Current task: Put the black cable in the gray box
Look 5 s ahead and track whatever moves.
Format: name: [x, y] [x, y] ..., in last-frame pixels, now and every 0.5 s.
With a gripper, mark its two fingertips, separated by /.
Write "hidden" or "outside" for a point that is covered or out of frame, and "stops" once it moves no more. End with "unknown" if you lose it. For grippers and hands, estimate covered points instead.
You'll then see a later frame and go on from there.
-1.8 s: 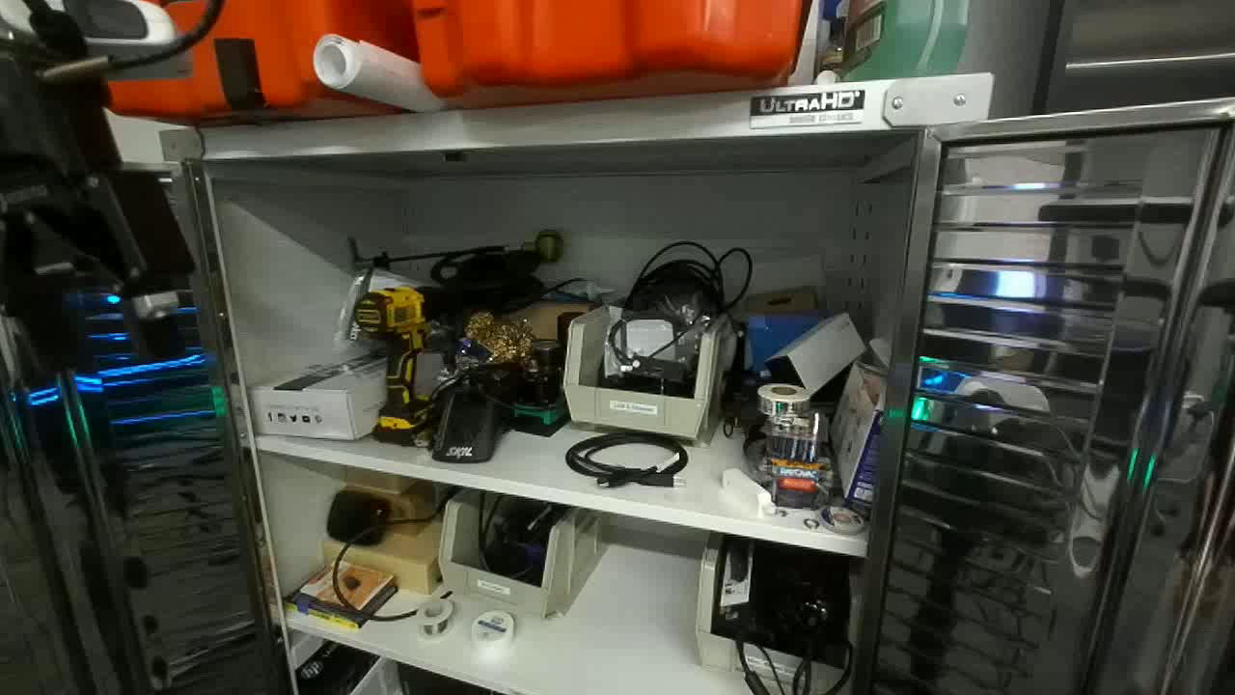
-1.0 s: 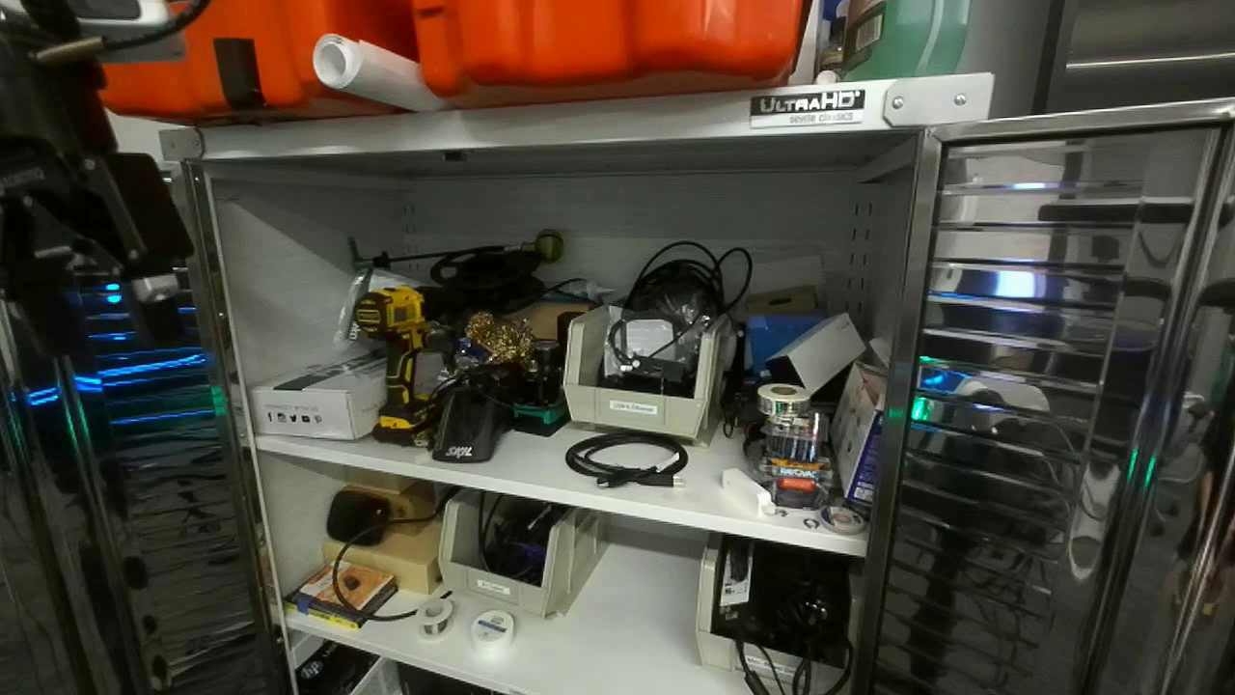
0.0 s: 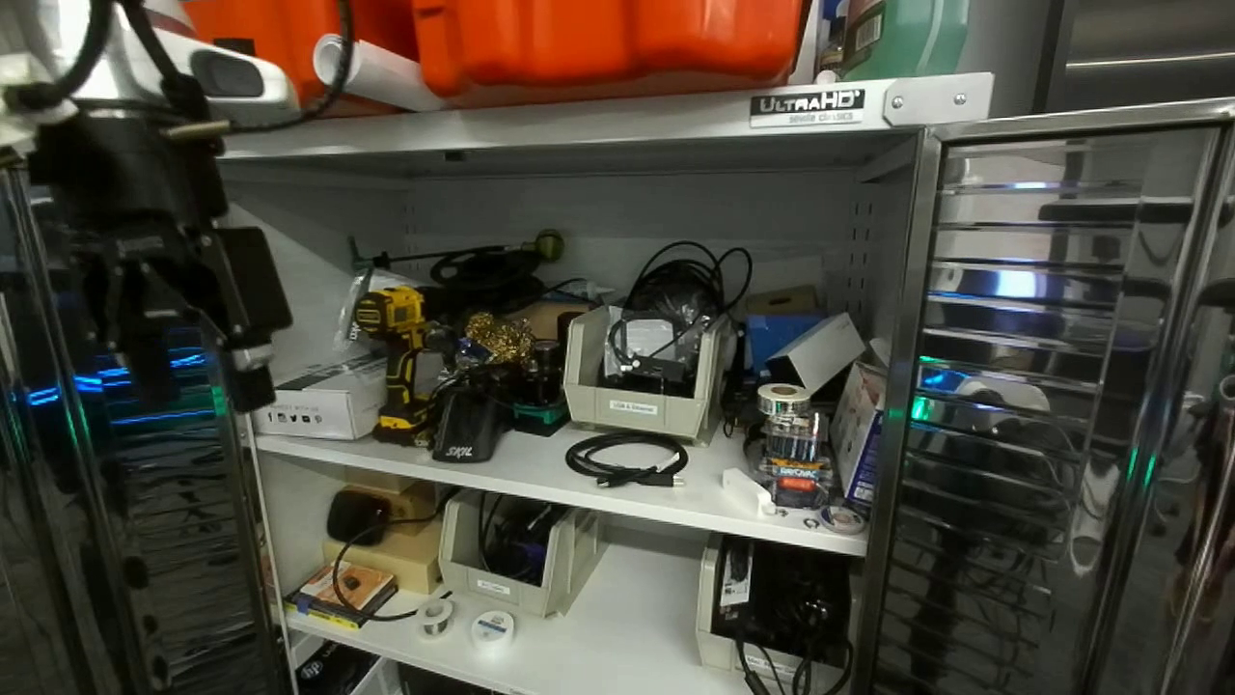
coiled black cable: [627, 459] [627, 459] [627, 459] [627, 459] [627, 459] [627, 459] [627, 459] [627, 459] [625, 458] [618, 454] [593, 460]
gripper: [262, 403]/[174, 401] [439, 486]/[352, 468] [572, 523]/[489, 506] [650, 517]/[578, 491] [673, 505]/[609, 477] [672, 496]/[610, 469] [674, 489]/[611, 464] [663, 491]/[606, 467] [661, 487]/[612, 463] [654, 484]/[624, 468] [645, 481]/[634, 474]

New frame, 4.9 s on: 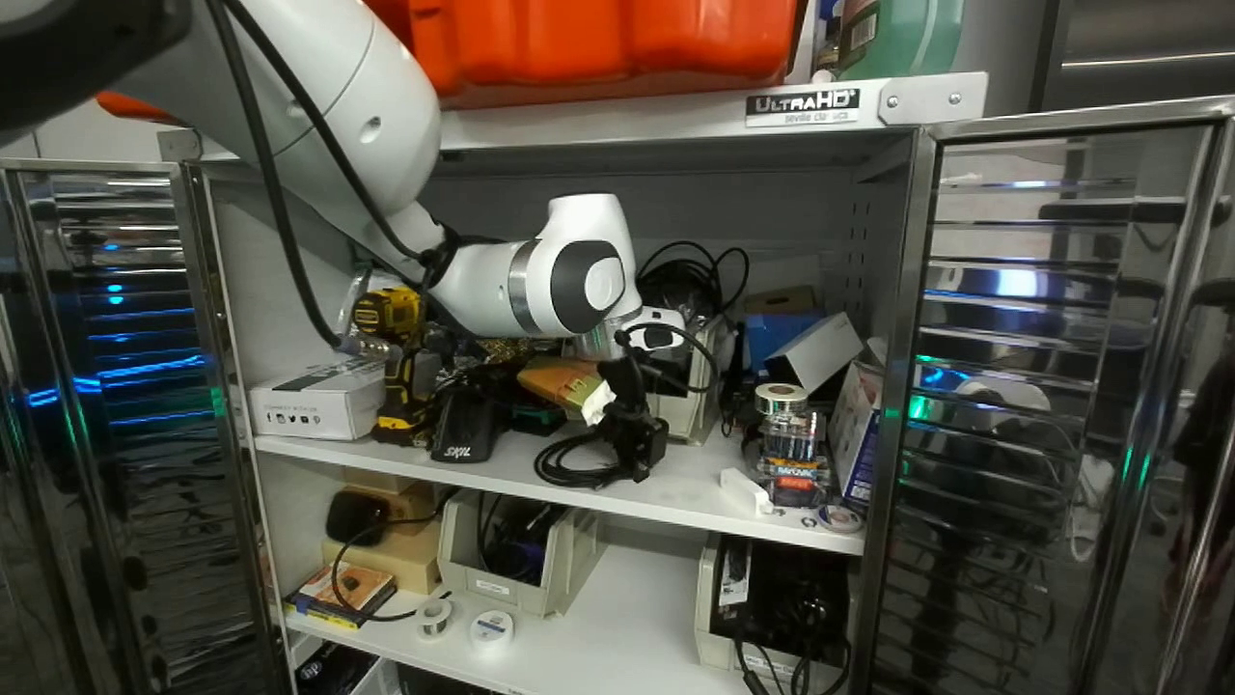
coiled black cable: [592, 459] [596, 467] [596, 489] [598, 505] [603, 477] [608, 406] [640, 356] [648, 346] hidden hidden hidden
gripper: [645, 481]/[633, 474] [646, 485]/[636, 480] [649, 502]/[638, 497] [654, 513]/[642, 507] [662, 468]/[649, 463] [661, 388]/[648, 386] [693, 326]/[680, 325] [712, 316]/[701, 315] [723, 323]/[712, 322] [708, 320]/[697, 318] [702, 316]/[669, 317]

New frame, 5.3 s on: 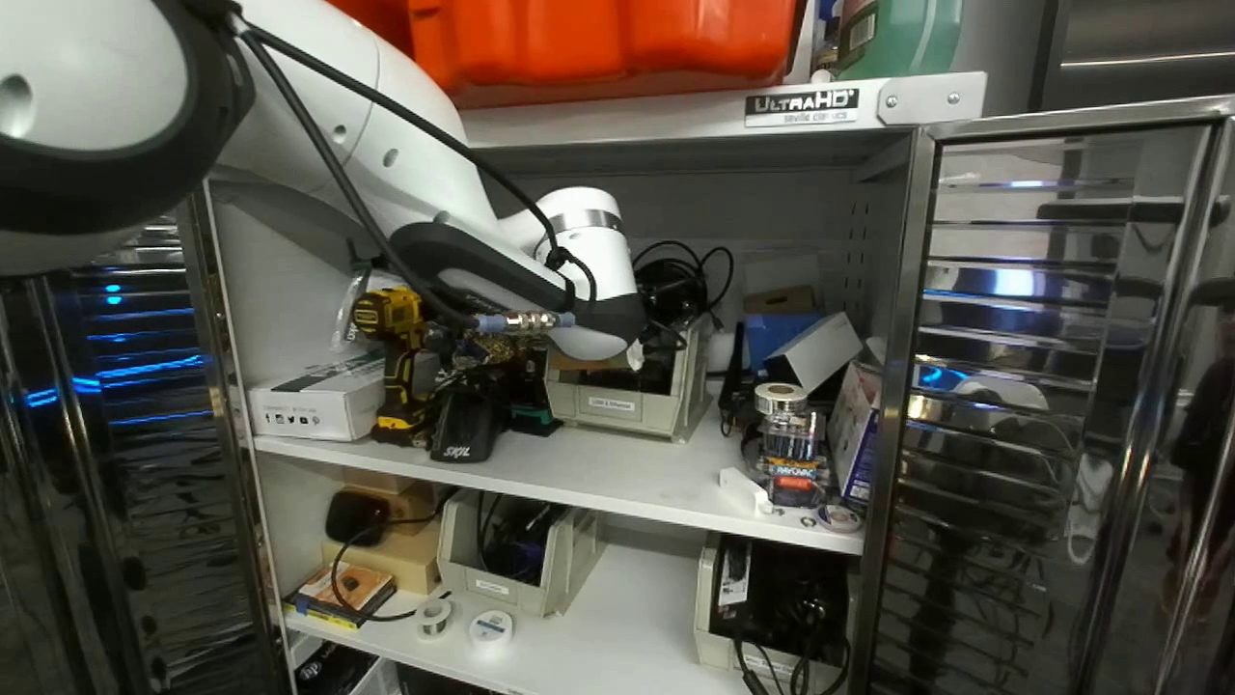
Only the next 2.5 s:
gripper: [680, 311]/[634, 316] [659, 337]/[614, 341] [647, 386]/[601, 382] [620, 437]/[570, 424] [562, 575]/[506, 545] [468, 659]/[416, 617]

